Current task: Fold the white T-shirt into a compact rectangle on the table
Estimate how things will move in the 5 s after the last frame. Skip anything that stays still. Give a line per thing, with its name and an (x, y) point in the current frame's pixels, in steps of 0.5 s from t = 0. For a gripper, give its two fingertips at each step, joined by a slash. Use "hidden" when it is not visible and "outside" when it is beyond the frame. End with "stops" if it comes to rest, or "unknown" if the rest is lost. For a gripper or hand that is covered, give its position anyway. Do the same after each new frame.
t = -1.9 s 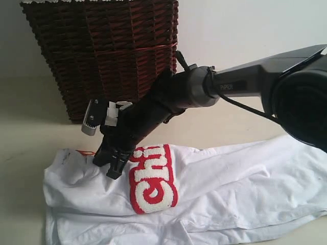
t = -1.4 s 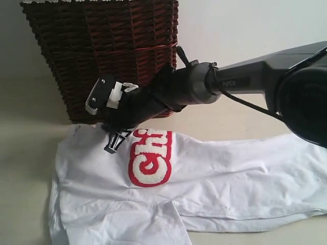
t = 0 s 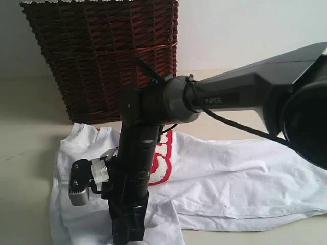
robot's right gripper: outside/(117, 238) (106, 225)/(106, 223) outside (102, 186)/(102, 179) outside outside outside outside outside stops

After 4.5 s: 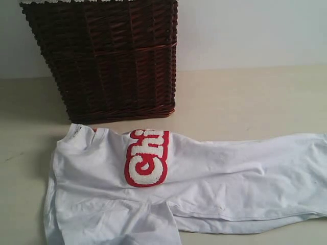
robot's left gripper: outside outside (16, 56)/(16, 56) (32, 148)/(32, 149) (52, 181)/(52, 182) outside outside outside outside outside (101, 244)/(101, 244)

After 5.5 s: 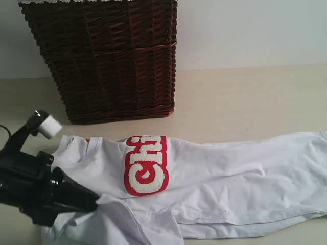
white T-shirt with red lettering: (180, 190) (182, 186) (185, 182) (185, 182) (185, 182) (185, 182) (185, 182) (185, 182) (180, 181) (148, 179) (131, 178)
robot's left gripper: (100, 214)/(101, 215) (87, 166)/(87, 166) (79, 153)/(92, 162) (116, 171)/(120, 189) (107, 135)/(119, 151) (42, 110)/(63, 121) (33, 151)/(66, 150) (43, 168)/(74, 165) (79, 181)/(85, 182) (21, 174)/(25, 174) (2, 170)/(6, 170)

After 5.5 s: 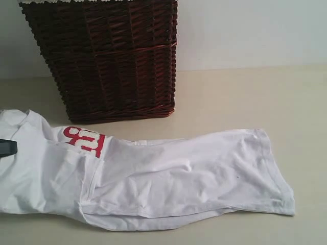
white T-shirt with red lettering: (130, 176) (115, 173) (100, 171) (94, 167) (112, 159) (138, 154) (158, 160) (167, 162) (169, 161) (170, 162) (173, 166)
robot's left gripper: (11, 147)/(14, 146) outside outside outside (58, 102)/(62, 103) (113, 99)/(116, 100) (178, 101)/(182, 103) (205, 124)/(209, 127) (166, 106)/(170, 108) (163, 110)/(167, 111) (215, 138)/(237, 150)

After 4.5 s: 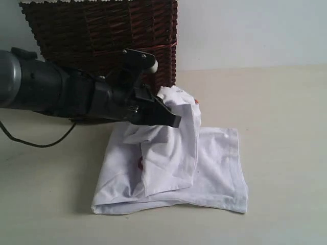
white T-shirt with red lettering: (170, 162) (173, 166) (173, 166) (174, 167) (174, 167) (177, 169) (179, 170) (178, 180) (183, 188) stops
robot's left gripper: (163, 110)/(167, 111) (215, 138)/(237, 150) (192, 58)/(217, 66) (209, 132)/(209, 132) (214, 145)/(214, 146) (208, 200)/(208, 200) (190, 145)/(190, 146) (175, 182)/(175, 182) (196, 167)/(196, 168) (64, 45)/(64, 45) outside

